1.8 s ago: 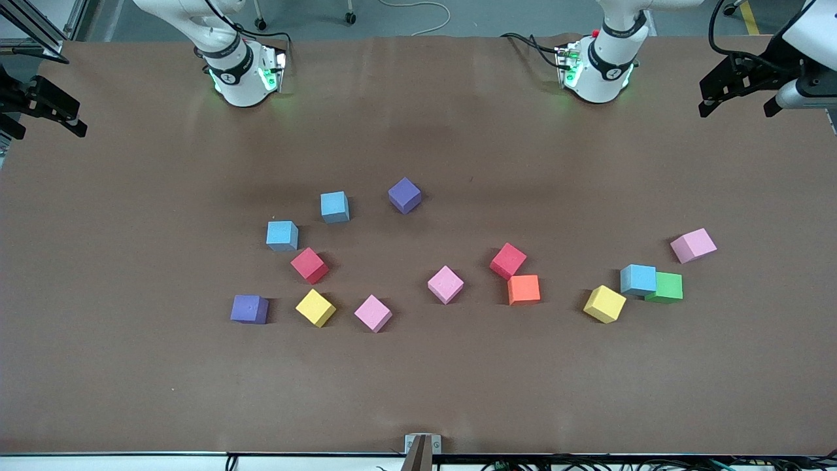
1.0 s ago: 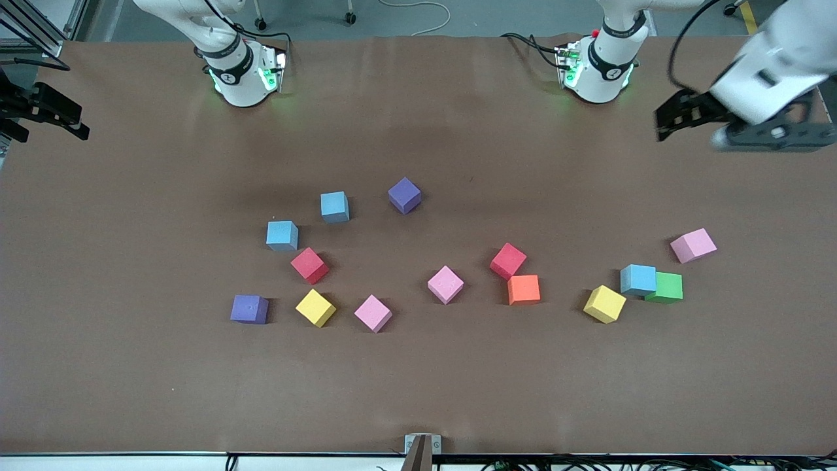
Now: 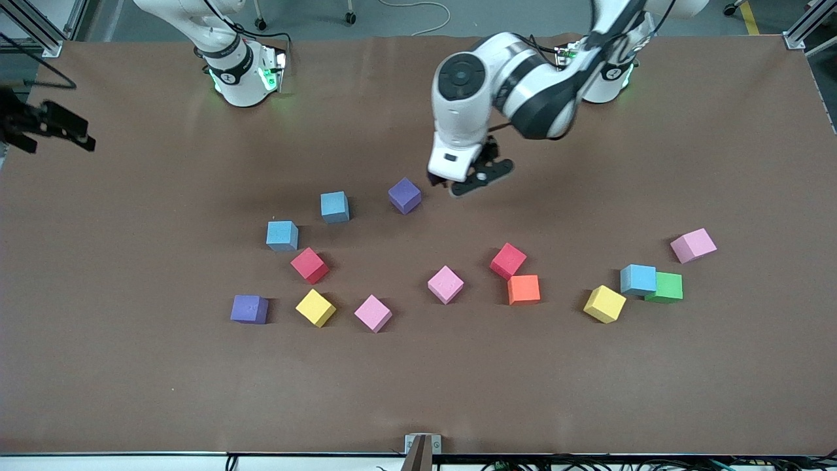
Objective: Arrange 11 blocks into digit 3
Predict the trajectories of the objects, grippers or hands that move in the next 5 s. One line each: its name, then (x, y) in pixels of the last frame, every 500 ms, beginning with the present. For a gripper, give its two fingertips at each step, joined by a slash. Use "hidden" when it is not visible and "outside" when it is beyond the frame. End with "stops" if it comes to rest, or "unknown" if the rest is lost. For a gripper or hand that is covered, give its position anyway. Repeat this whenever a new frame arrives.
purple block: (405, 195) (405, 195) (405, 195) (406, 195) (407, 196) (413, 200) (439, 190) (446, 181) (439, 174) (432, 167) (429, 165)
light blue block: (335, 207) (335, 207) (335, 207) (335, 207) (335, 207) (335, 207) (335, 207) (335, 209) (336, 214) (336, 219) (329, 225)
robot's left gripper: (448, 184)/(483, 168) (405, 194)/(433, 174) (390, 204)/(414, 182) (391, 205)/(415, 184) (392, 201)/(415, 181) (397, 199)/(414, 189) (427, 192)/(448, 184) (434, 177)/(455, 171) (427, 168)/(448, 165) (420, 161)/(440, 160) (419, 163)/(439, 162)
robot's right gripper: (40, 149)/(94, 147) (59, 215)/(106, 216) (104, 233)/(146, 245) (195, 239)/(227, 259) (249, 203)/(262, 235) (286, 184)/(290, 217) (314, 186)/(319, 217) (325, 191)/(331, 221) (332, 197)/(336, 217) (336, 209)/(338, 228) (324, 217)/(327, 237)

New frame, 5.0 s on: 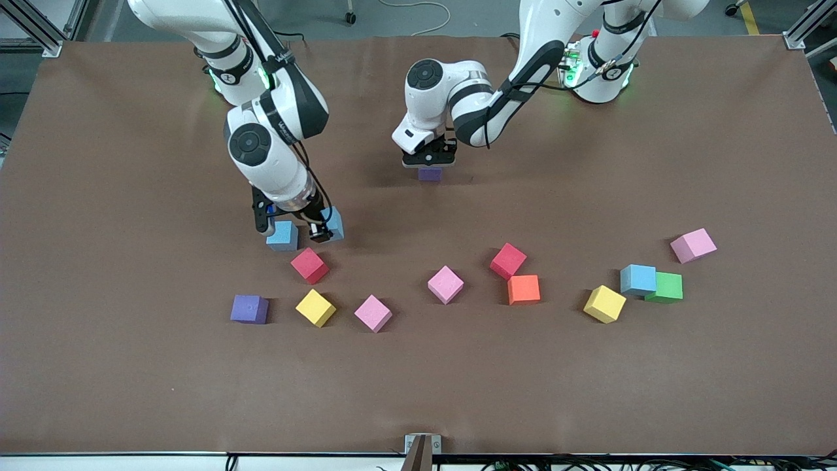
light blue block: (328, 225) (340, 214) (346, 208) (370, 190) (390, 174) (395, 171) (400, 169) (403, 168) stops
pink block: (446, 284) (446, 284) (446, 284) (446, 284) (446, 284) (446, 284) (446, 284) (446, 284) (444, 286) (457, 296) (463, 288)
robot's left gripper: (419, 163)/(439, 162) (416, 162)/(442, 162) (409, 170)/(441, 165) (449, 238)/(484, 224) (467, 287)/(495, 267) (460, 294)/(485, 270) (445, 301)/(468, 275) (438, 305)/(459, 280) (439, 302)/(452, 286) (462, 314)/(471, 296) (477, 304)/(478, 282)
robot's right gripper: (325, 216)/(328, 236) (338, 204)/(342, 222) (342, 200)/(347, 219) (366, 185)/(371, 202) (387, 166)/(391, 183) (394, 164)/(396, 181) (397, 161)/(400, 177) (401, 161)/(404, 177) stops

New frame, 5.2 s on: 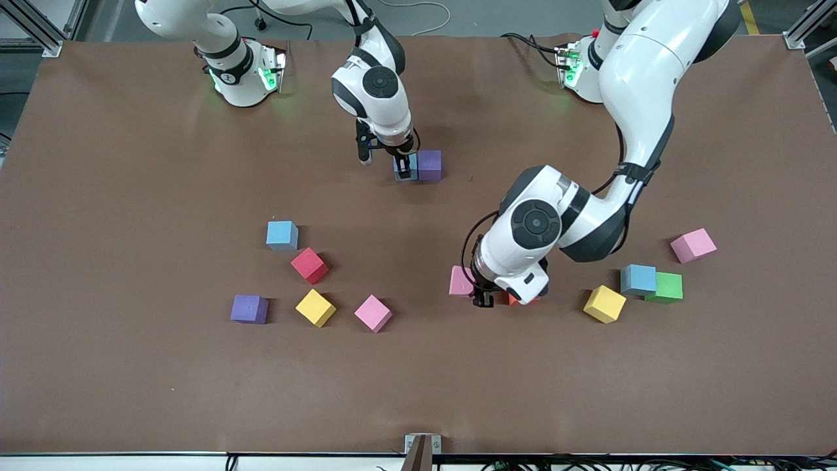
pink block: (462, 281) (443, 237) (453, 209) (467, 187) (462, 176) (459, 171) (454, 166) stops
robot's left gripper: (473, 294)/(472, 273) (453, 247)/(451, 227) (463, 221)/(459, 202) (476, 195)/(472, 178) (471, 183)/(467, 167) (467, 179)/(463, 163) (463, 174)/(459, 158) stops
robot's right gripper: (404, 158)/(406, 175) (404, 159)/(406, 175) (404, 158)/(406, 176) (402, 156)/(405, 183) (403, 152)/(406, 180) (391, 144)/(395, 174) (341, 185)/(359, 212) (307, 221)/(335, 239) (290, 243)/(318, 260) (294, 252)/(319, 272) (297, 257)/(318, 276)

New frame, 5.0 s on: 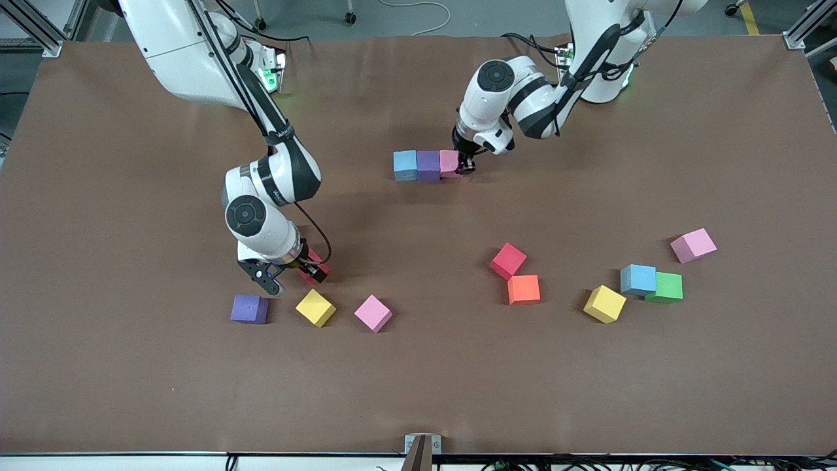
red block: (311, 266) (329, 258) (346, 250) (364, 236) (378, 222) (388, 212) (398, 201) (400, 194) (402, 191) stops
robot's left gripper: (458, 172)/(455, 156) (455, 173)/(452, 157) (455, 176)/(451, 157) (456, 182)/(449, 153) (458, 183)/(451, 152) (472, 210)/(467, 175) (535, 264)/(538, 223) (583, 262)/(612, 228) (654, 245)/(699, 223) (699, 189)/(753, 171) (732, 158)/(792, 149)
robot's right gripper: (297, 257)/(319, 276) (308, 260)/(323, 273) (339, 248)/(360, 252) (352, 237)/(373, 236) (370, 219)/(391, 217) (377, 205)/(398, 205) (381, 205)/(402, 204) (384, 197)/(404, 196) (386, 193)/(407, 192) (388, 190)/(408, 189) (390, 187)/(409, 186)

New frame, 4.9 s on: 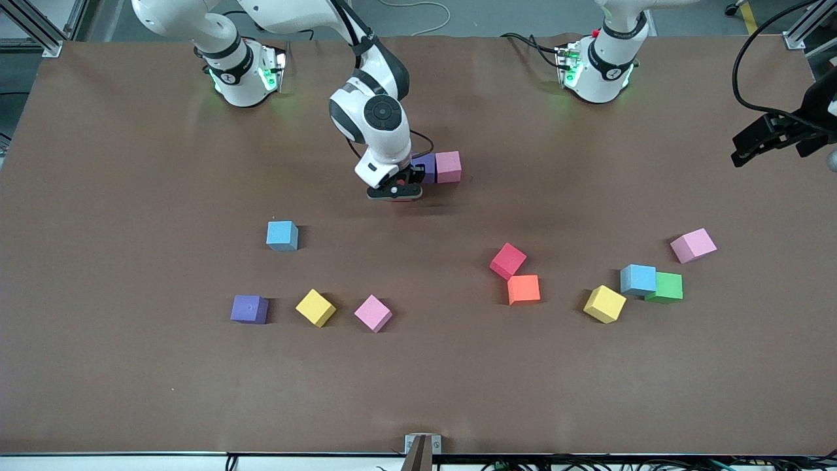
robot's left gripper: (736, 162)/(795, 153) (713, 147)/(772, 141) (692, 135)/(750, 130) (684, 129)/(740, 126) stops
robot's right gripper: (390, 187)/(409, 186) (390, 187)/(409, 186) (391, 188)/(410, 186) (389, 187)/(411, 186) (383, 186)/(415, 184) (374, 194)/(408, 195) (310, 230)/(344, 238) (264, 243)/(297, 249) (255, 238)/(287, 241) (257, 235)/(289, 239) (267, 236)/(286, 238)

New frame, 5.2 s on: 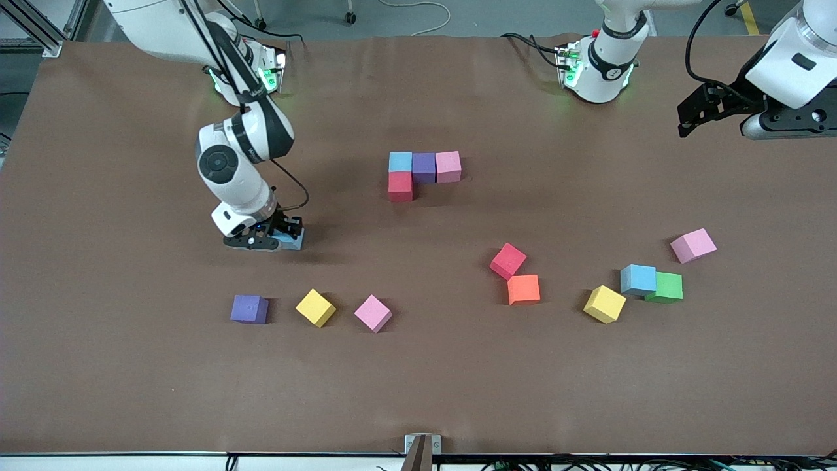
light blue block: (289, 234) (344, 225) (385, 217) (399, 211) stops
robot's right gripper: (276, 235)/(295, 237) (340, 224)/(361, 223) (381, 219)/(402, 217) (386, 213)/(406, 212) (389, 210)/(407, 209) (391, 208)/(408, 207) (391, 208)/(408, 207) (389, 208)/(409, 207) (382, 208)/(415, 207) (368, 221)/(404, 223) (314, 258)/(351, 268)

